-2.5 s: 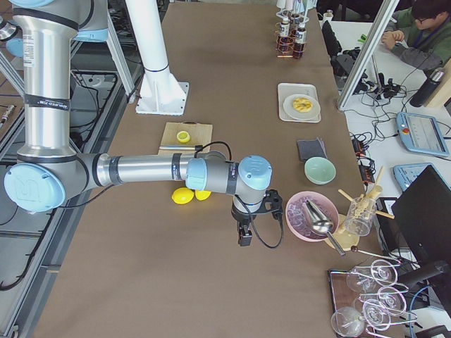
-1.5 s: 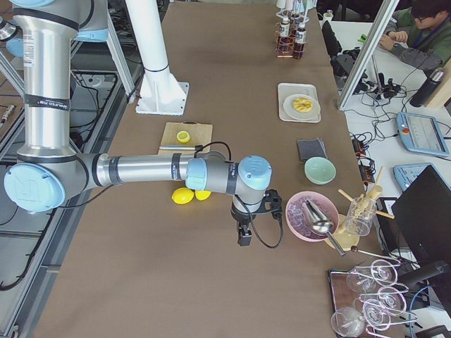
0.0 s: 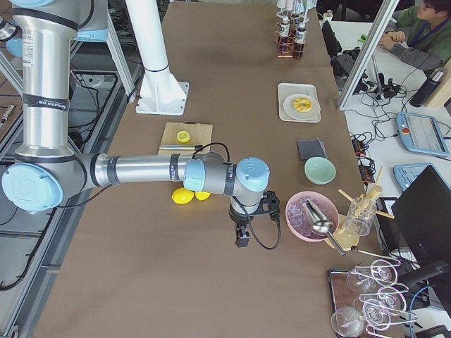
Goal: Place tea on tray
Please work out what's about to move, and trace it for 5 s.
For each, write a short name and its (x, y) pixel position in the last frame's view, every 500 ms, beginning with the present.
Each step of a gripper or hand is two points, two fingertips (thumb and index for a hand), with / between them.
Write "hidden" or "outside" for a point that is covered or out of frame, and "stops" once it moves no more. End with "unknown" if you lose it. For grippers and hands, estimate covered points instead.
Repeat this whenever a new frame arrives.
robot's left gripper: outside outside (266, 2)/(263, 6) (271, 7)/(268, 13) (275, 10)/(273, 18) (280, 18)/(279, 25) (282, 17)/(280, 25) (283, 17)/(281, 25) stops

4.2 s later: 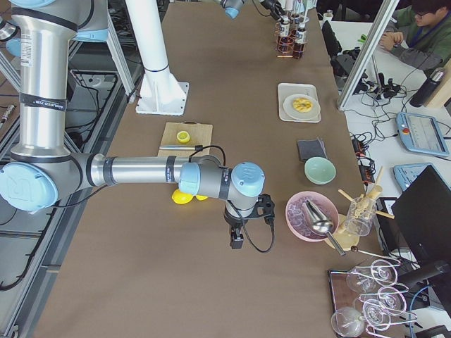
tea bottle with white cap: (284, 35) (284, 35) (284, 35) (284, 34) (285, 32) (285, 31) (285, 25) (283, 16) (281, 8) (272, 29) (262, 48)
robot's left gripper: (284, 16)/(283, 23) (284, 16)/(283, 23) (285, 16)/(284, 23) (285, 17)/(284, 24) (286, 20)/(286, 23) (287, 18)/(286, 21) (288, 12)/(288, 14) outside outside (279, 4)/(276, 6) (256, 47)/(253, 49)

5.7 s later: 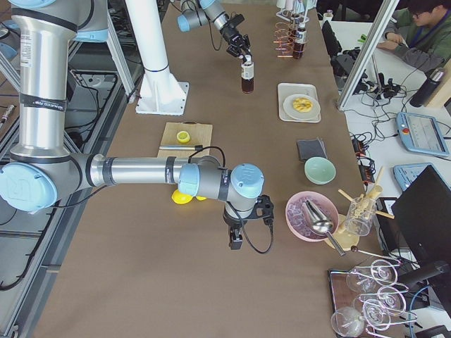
tea bottle with white cap: (247, 75) (252, 78) (253, 85) stops
hand on the left: (384, 42)/(377, 45) (385, 39)/(379, 41) (385, 39)/(379, 41) (385, 41)/(378, 42) (384, 42)/(377, 44) (383, 43)/(376, 46) (386, 38)/(380, 40) (389, 33)/(383, 34) stops
robot's left gripper: (251, 59)/(247, 62) (256, 64)/(252, 67) (257, 71)/(253, 74) (257, 72)/(253, 74) (257, 72)/(252, 75) (259, 68)/(248, 75) (266, 58)/(254, 64) (275, 25)/(267, 28) (271, 0)/(266, 3) outside/(263, 0) outside/(260, 1)

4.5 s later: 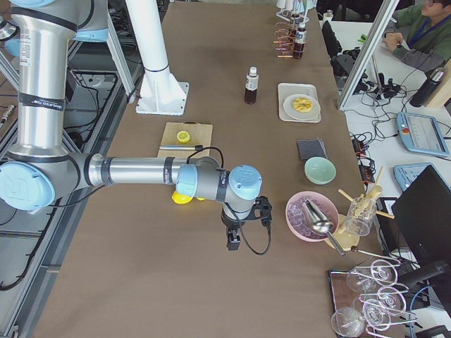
robot's right gripper: (227, 220)/(230, 245) (230, 216)/(232, 241) (239, 205)/(244, 229) (255, 186)/(264, 208) (263, 149)/(272, 168) (267, 110)/(275, 126) (254, 70)/(264, 83) (241, 61)/(251, 71) (235, 59)/(244, 69) (244, 62)/(251, 72) (248, 65)/(256, 74)

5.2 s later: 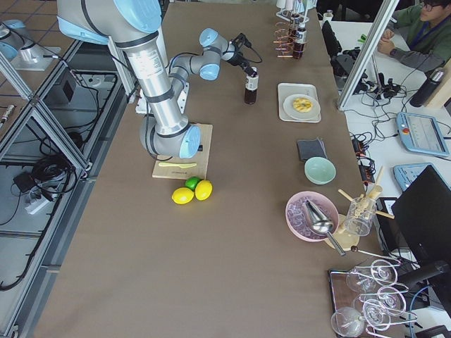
tea bottle with white cap: (251, 87) (251, 87) (251, 87) (251, 87) (251, 86) (251, 86) (260, 78) (272, 66) (282, 64) (291, 69) (299, 74)
robot's right gripper: (249, 65)/(256, 75) (250, 66)/(257, 75) (250, 66)/(256, 75) (249, 66)/(255, 75) (250, 67)/(256, 75) (253, 68)/(255, 72) (255, 63)/(258, 66) (271, 47)/(273, 51) (293, 43)/(295, 47) (304, 54)/(306, 57) (307, 58)/(309, 62)

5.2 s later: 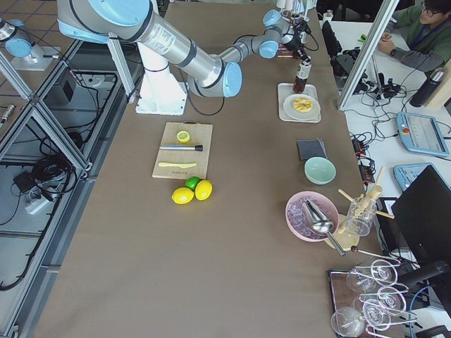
robot's left gripper: outside/(252, 2) outside/(253, 2) outside/(253, 2) outside/(253, 2) outside/(252, 1) outside/(252, 1) outside/(252, 1) outside/(243, 4) outside/(245, 4) outside outside
robot's right gripper: (307, 58)/(309, 62) (305, 59)/(307, 63) (305, 59)/(307, 63) (303, 53)/(308, 62) (301, 42)/(307, 53) (286, 57)/(291, 69) (282, 98)/(283, 112) (263, 159)/(264, 175) (250, 190)/(248, 208) (235, 209)/(231, 231) (228, 225)/(225, 248)

